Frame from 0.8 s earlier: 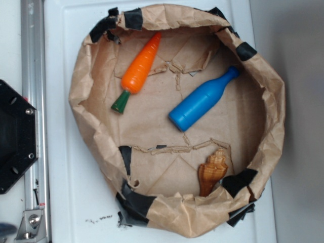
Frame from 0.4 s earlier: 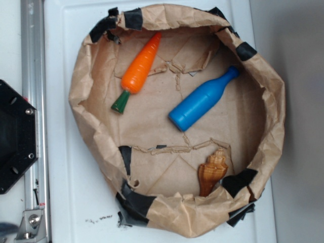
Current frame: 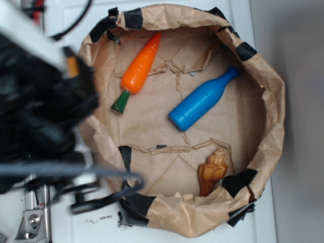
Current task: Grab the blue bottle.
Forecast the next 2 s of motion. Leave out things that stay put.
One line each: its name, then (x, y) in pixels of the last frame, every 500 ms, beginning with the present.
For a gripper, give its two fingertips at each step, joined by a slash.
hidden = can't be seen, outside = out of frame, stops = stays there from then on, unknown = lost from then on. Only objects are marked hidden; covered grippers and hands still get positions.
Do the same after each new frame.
blue plastic bottle: (200, 102) (200, 102) (198, 97) (189, 96) (159, 71)
black robot gripper: (56, 94)/(63, 144) (143, 86)/(158, 120) (197, 81)/(212, 102) (194, 80)/(205, 101) (175, 51)/(184, 77)

